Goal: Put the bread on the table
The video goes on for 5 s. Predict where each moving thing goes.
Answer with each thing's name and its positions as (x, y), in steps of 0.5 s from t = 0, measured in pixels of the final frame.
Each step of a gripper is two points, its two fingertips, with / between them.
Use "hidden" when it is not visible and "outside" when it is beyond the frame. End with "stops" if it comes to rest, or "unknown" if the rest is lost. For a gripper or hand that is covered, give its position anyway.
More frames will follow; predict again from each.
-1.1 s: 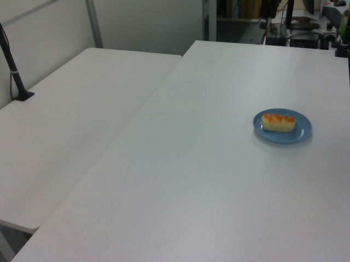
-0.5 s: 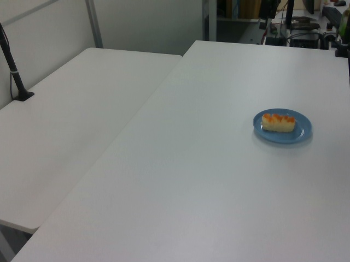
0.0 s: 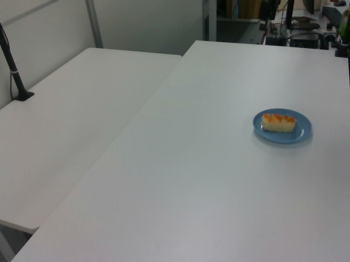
yellow bread with orange top: (278, 123) (278, 123) (278, 123) (278, 123) (278, 123) (278, 123) (278, 123) (278, 123) (278, 123) (277, 122) (265, 103)
gripper: (271, 20)/(263, 31) (271, 21)/(262, 32) (274, 23)/(266, 33) (281, 30)/(274, 41) (284, 30)/(283, 40) (305, 45)/(306, 55) (296, 76)/(295, 88) (282, 102)/(280, 115) (277, 115)/(275, 128) (277, 122)/(276, 125) (266, 97)/(265, 100)

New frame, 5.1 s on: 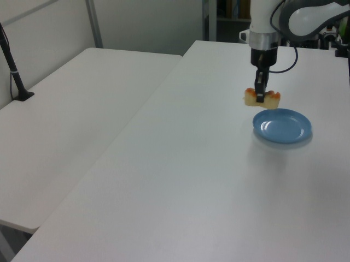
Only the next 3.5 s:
yellow bread with orange top: (262, 99) (240, 128) (236, 144) (236, 148) stops
gripper: (261, 99)/(260, 102) (238, 129)/(237, 132) (236, 144)/(234, 147) (237, 140)/(233, 153) (235, 124)/(228, 138) (257, 51)/(246, 61) (270, 22)/(262, 33) (276, 18)/(268, 28)

